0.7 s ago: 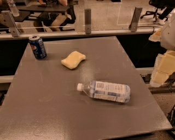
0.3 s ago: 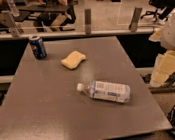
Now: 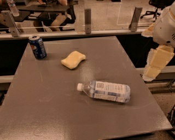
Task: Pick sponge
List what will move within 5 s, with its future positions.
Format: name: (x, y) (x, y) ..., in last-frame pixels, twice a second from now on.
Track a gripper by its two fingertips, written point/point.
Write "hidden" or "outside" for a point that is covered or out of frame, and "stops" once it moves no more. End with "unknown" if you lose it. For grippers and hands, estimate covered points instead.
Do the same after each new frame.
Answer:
yellow sponge: (73, 60) (73, 60) (73, 60) (73, 60) (73, 60) (73, 60) (73, 60) (73, 60) (74, 60) (73, 59) (70, 52)
robot gripper: (147, 80)/(142, 35) (129, 73)/(123, 31) (112, 68)/(102, 31) (99, 65)/(84, 32) (90, 65)/(71, 37) (85, 69)/(63, 45) (83, 72)/(60, 50) (81, 72)/(61, 55) (77, 71)/(64, 60) (74, 68)/(64, 57) (70, 62)/(60, 51)

